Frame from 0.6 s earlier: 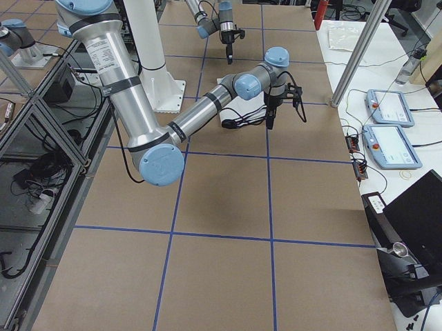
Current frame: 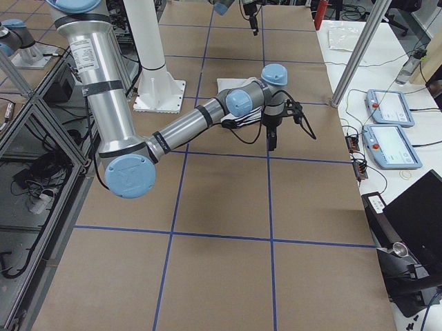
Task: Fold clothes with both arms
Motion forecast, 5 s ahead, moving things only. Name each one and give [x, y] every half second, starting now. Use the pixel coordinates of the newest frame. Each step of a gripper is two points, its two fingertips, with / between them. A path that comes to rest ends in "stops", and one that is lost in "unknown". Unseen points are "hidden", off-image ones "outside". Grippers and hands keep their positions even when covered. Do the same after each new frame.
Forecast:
robot's left gripper: [256, 33]/[255, 36] [267, 5]/[264, 13] outside outside outside stops
robot's right gripper: [269, 133]/[271, 150] [262, 162]/[267, 181] [239, 191]/[245, 214] [230, 202]/[235, 226] [229, 209]/[231, 234] [228, 210]/[229, 235] [229, 210]/[229, 234] [230, 209]/[231, 234] [238, 209]/[239, 233] [246, 220]/[246, 245] [246, 219]/[247, 245]

